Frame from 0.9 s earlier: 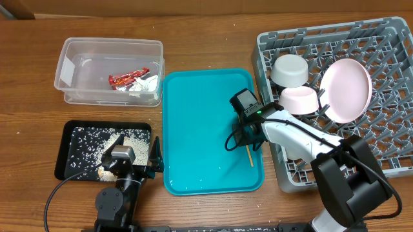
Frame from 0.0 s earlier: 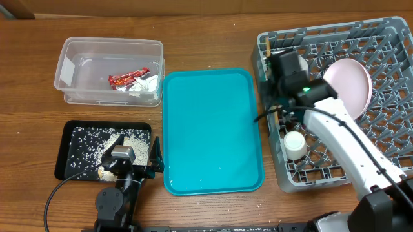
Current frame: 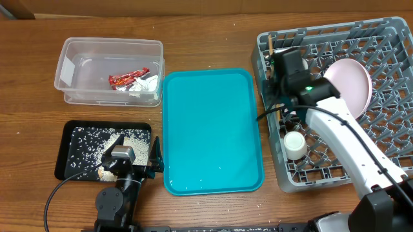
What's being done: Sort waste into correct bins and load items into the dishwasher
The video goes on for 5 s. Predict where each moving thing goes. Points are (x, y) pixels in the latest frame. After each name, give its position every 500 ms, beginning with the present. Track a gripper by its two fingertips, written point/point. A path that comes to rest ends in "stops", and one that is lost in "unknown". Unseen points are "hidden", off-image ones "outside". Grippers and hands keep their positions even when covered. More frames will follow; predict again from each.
robot's right gripper: (277, 86)/(277, 86) (271, 89)/(288, 85) (261, 101)/(298, 90) (288, 135)/(328, 126) (349, 123)/(395, 131) (322, 130)/(358, 135) (301, 127)/(333, 126) (288, 132)/(319, 130) stops

